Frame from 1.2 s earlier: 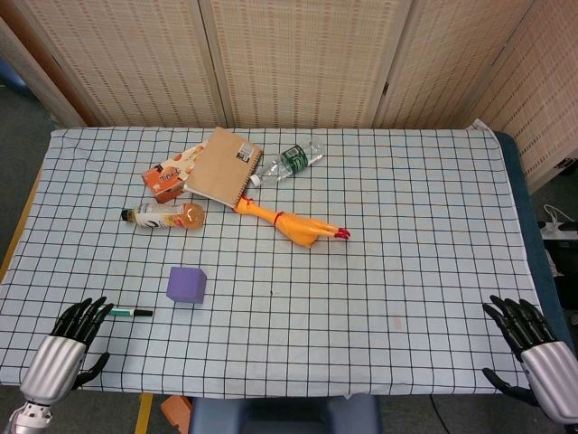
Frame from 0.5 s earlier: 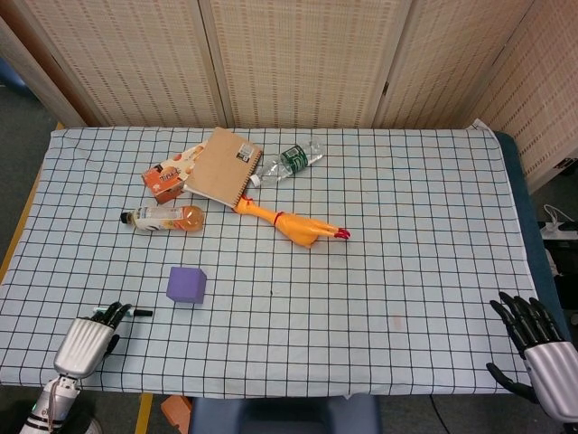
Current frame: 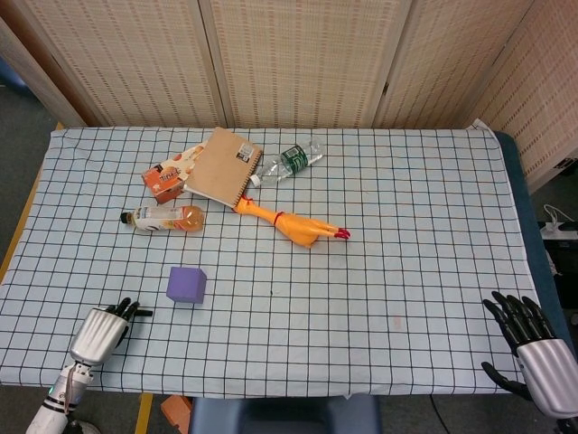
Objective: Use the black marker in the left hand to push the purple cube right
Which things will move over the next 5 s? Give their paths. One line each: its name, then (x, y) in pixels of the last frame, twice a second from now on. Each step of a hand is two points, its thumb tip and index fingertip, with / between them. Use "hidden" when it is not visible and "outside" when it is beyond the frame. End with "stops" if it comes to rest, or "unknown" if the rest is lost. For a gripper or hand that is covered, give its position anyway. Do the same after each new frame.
marker with black cap: (123, 312) (123, 312) (122, 312) (115, 295) (126, 284) (151, 283) (176, 281) (202, 279) (232, 283) (255, 291) (273, 295)
purple cube: (186, 285) (186, 285) (186, 285) (186, 285) (186, 285) (197, 286) (221, 287) (247, 288) (275, 294) (297, 299) (315, 301)
left hand: (127, 326)/(137, 303) (126, 319)/(131, 303) (126, 316)/(129, 301) (120, 299)/(123, 283) (130, 289)/(134, 273) (154, 288)/(160, 273) (179, 288)/(186, 272) (206, 286)/(214, 270) (234, 289)/(243, 276) (258, 298)/(267, 286) (277, 303)/(286, 291)
right hand: (483, 364)/(484, 301) (481, 364)/(481, 302) (480, 363)/(480, 301) (480, 360)/(479, 298) (482, 357)/(481, 295) (484, 357)/(485, 295) (488, 357)/(490, 294) (493, 357)/(497, 293) (498, 355)/(504, 292) (501, 356)/(508, 293) (505, 358)/(513, 293)

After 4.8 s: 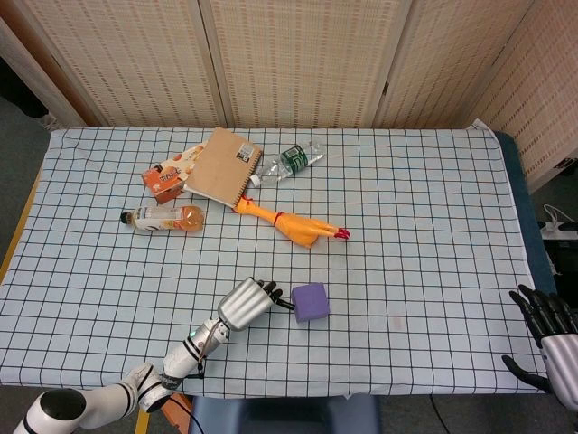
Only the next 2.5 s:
marker with black cap: (267, 296) (281, 294) (275, 288) (187, 290) (155, 297) (153, 292)
purple cube: (310, 302) (322, 300) stops
left hand: (272, 304)/(281, 292) (285, 301)/(294, 290) (280, 296)/(289, 284) (192, 296)/(200, 283) (163, 302)/(168, 288) (155, 300)/(167, 282)
right hand: (503, 357)/(510, 293) (508, 358)/(517, 293) (512, 356)/(522, 291) (500, 358)/(506, 294) (490, 359)/(492, 296) (490, 361)/(492, 297)

